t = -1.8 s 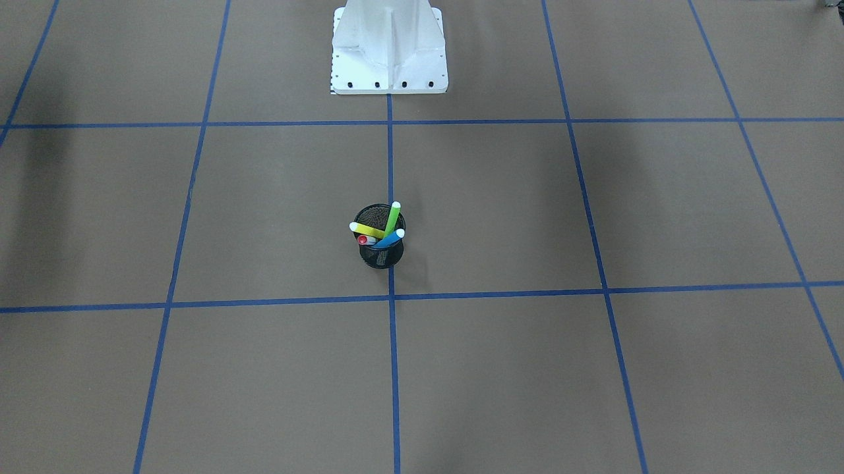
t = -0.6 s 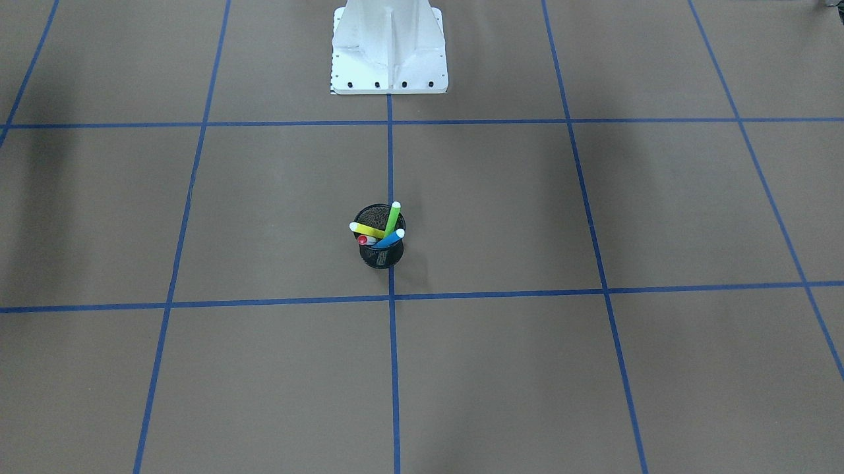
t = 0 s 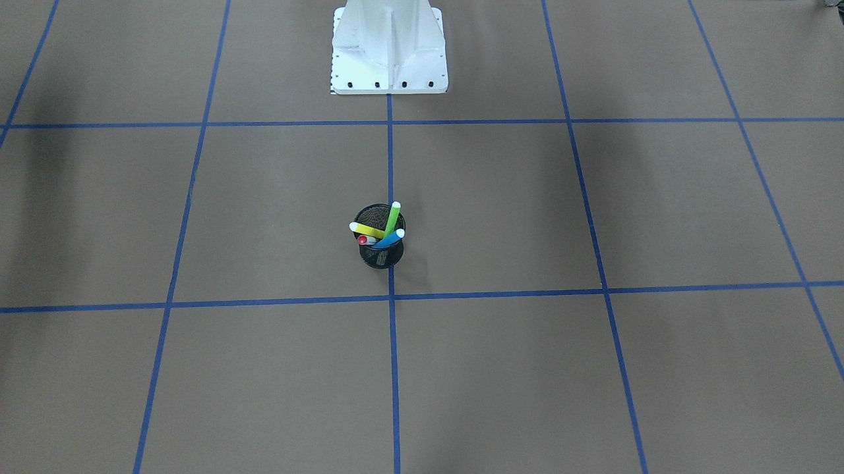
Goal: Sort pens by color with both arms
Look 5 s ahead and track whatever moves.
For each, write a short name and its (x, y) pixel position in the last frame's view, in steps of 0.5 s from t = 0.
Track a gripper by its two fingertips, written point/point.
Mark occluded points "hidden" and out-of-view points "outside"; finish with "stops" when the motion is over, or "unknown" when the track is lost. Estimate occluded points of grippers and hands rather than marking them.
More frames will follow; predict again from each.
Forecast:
robot's left gripper: outside outside outside outside stops
robot's right gripper: outside outside (161, 209)/(110, 212) (307, 200)/(254, 196) (411, 229)/(358, 216) (443, 233)/(396, 217) (439, 231)/(397, 215) (423, 233)/(389, 219) (412, 234)/(386, 225) stops

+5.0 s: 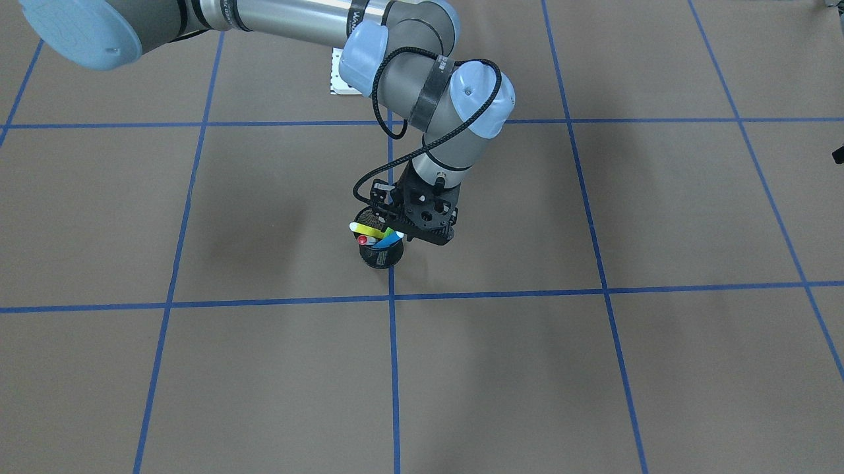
blue pen: (382, 244) (382, 244) (383, 240) (383, 231) (377, 233) (322, 312) (272, 385) (246, 429) (265, 413) (284, 397) (295, 389)
robot's right gripper: (407, 237)/(384, 229) (404, 237)/(385, 230) (399, 236)/(389, 233) (401, 236)/(391, 232) (397, 209)/(385, 205) (373, 253)/(359, 251) (264, 376)/(250, 375) (252, 402)/(240, 402) (271, 375)/(260, 375) (285, 364)/(274, 365) (300, 361)/(289, 362)

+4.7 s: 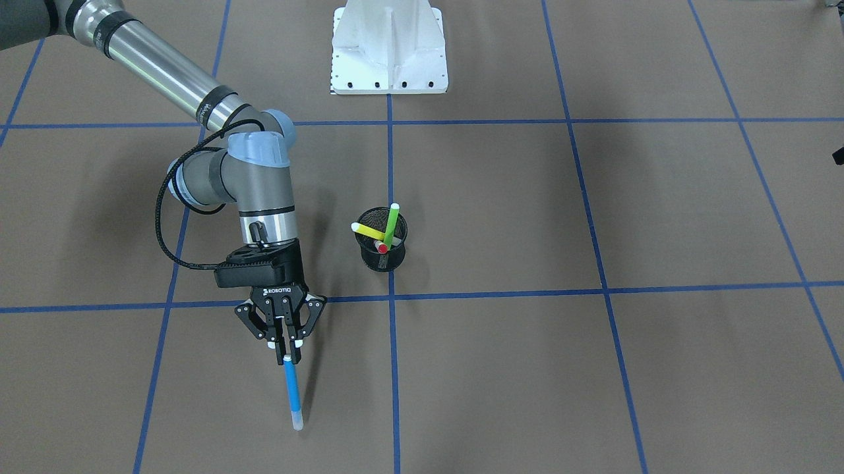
blue pen: (291, 391) (298, 388) (305, 384) stops
robot's left gripper: outside/(838, 160) outside/(838, 160) outside/(839, 160) outside/(819, 164) (739, 177)/(697, 177) (591, 174)/(546, 175) (495, 194)/(446, 209) (448, 224)/(397, 239) (402, 233)/(353, 246) (401, 236)/(359, 246) (400, 240)/(365, 248)
robot's right gripper: (294, 364)/(283, 364) (304, 358)/(294, 358) (310, 353)/(298, 353) (333, 335)/(282, 339) (287, 318)/(235, 324) (169, 274)/(124, 279) (63, 241)/(24, 246) (56, 246)/(16, 251) (67, 258)/(26, 262) (74, 261)/(33, 264) (78, 262)/(37, 264)

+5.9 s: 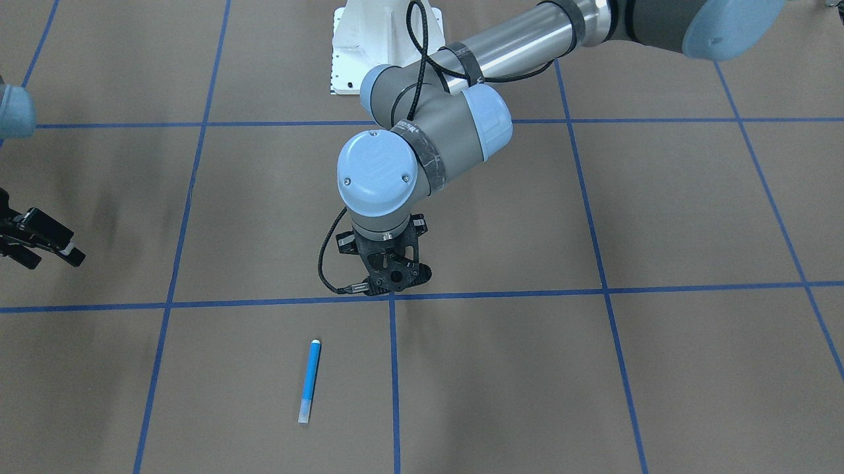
red and white marker: hidden hidden (392, 323) (395, 346) (393, 376) (380, 381) (362, 378) (337, 367) (326, 362) stops
robot's left gripper: (389, 247)/(379, 249) (393, 232)/(382, 234) (422, 258)/(410, 259) (402, 339)/(392, 341) (407, 358)/(398, 360) (389, 362)/(380, 364) (375, 353)/(354, 357) (378, 323)/(324, 325) (395, 298)/(338, 293) (541, 270)/(485, 270) (649, 240)/(595, 240)
robot's right gripper: (81, 263)/(40, 265) (80, 266)/(38, 268) (84, 268)/(42, 271) (85, 270)/(43, 272) (87, 271)/(44, 274) (89, 271)/(46, 274) (90, 271)/(47, 274) (91, 271)/(48, 274) (128, 283)/(87, 283) (250, 275)/(212, 273) (362, 215)/(317, 212)

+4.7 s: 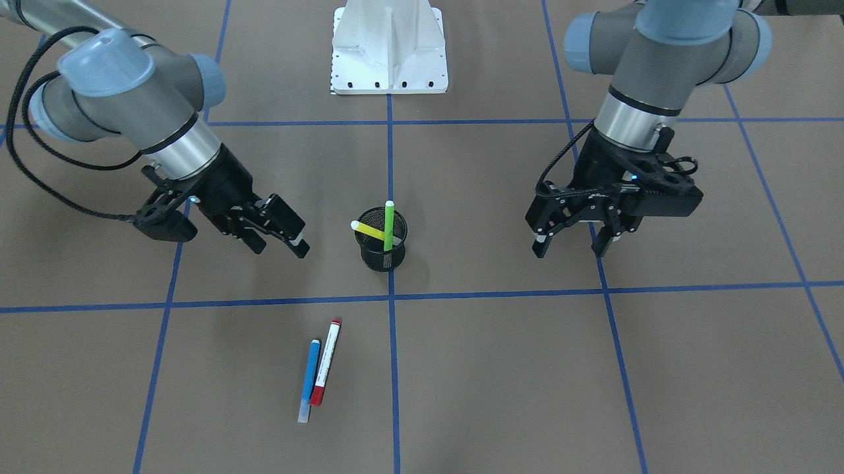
green pen: (388, 233) (388, 233) (388, 233) (388, 233) (388, 233) (389, 234) (391, 236) (393, 234) (393, 227) (386, 274) (388, 348)
yellow pen: (376, 234) (376, 234) (376, 234) (376, 234) (376, 234) (377, 235) (380, 237) (383, 243) (386, 255) (386, 255) hidden
black mesh pen cup: (382, 238) (382, 238) (382, 238) (382, 238) (382, 238) (383, 239) (386, 241) (388, 246) (390, 258) (390, 258) hidden
robot's left gripper: (591, 256)/(536, 256) (666, 233)/(614, 233) (700, 227)/(648, 227) (700, 225)/(648, 225) (699, 223)/(648, 224) (701, 219)/(650, 220) (702, 218)/(651, 219) (702, 218)/(651, 218) (700, 218)/(648, 218) (699, 217)/(648, 218) (699, 207)/(650, 209)
robot's right gripper: (298, 259)/(258, 255) (398, 192)/(350, 189) (430, 182)/(382, 178) (425, 200)/(379, 197) (417, 210)/(379, 207) (410, 213)/(380, 211) (401, 215)/(387, 214) (398, 215)/(388, 215) (396, 201)/(385, 201) (383, 253)/(370, 253) (411, 361)/(399, 360)

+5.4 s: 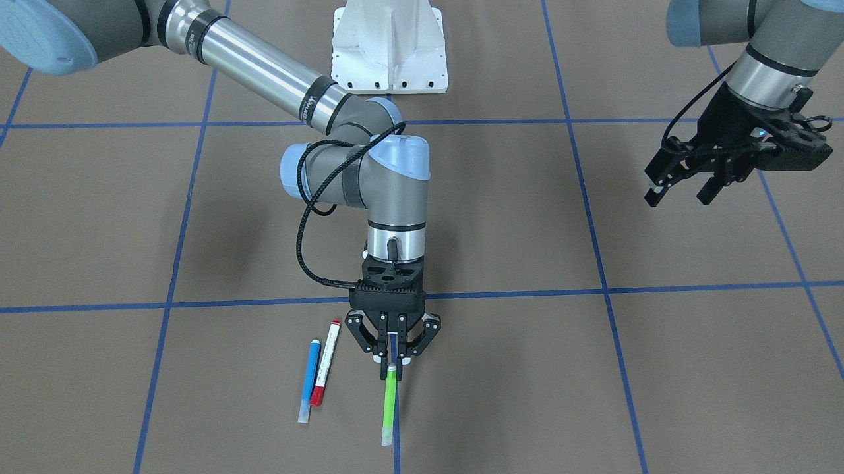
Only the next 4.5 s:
green pen: (389, 406) (387, 395) (390, 387) stops
robot's left gripper: (700, 203)/(650, 204) (698, 204)/(649, 205) (693, 209)/(644, 211) (580, 231)/(535, 242) (468, 252)/(420, 277) (397, 245)/(354, 284) (396, 236)/(357, 273) (398, 226)/(361, 258) (394, 237)/(360, 272) (393, 247)/(364, 277)
robot's right gripper: (397, 379)/(385, 378) (392, 374)/(381, 373) (411, 358)/(366, 357) (391, 304)/(332, 308) (255, 289)/(202, 289) (188, 282)/(137, 278) (165, 280)/(114, 277) stops

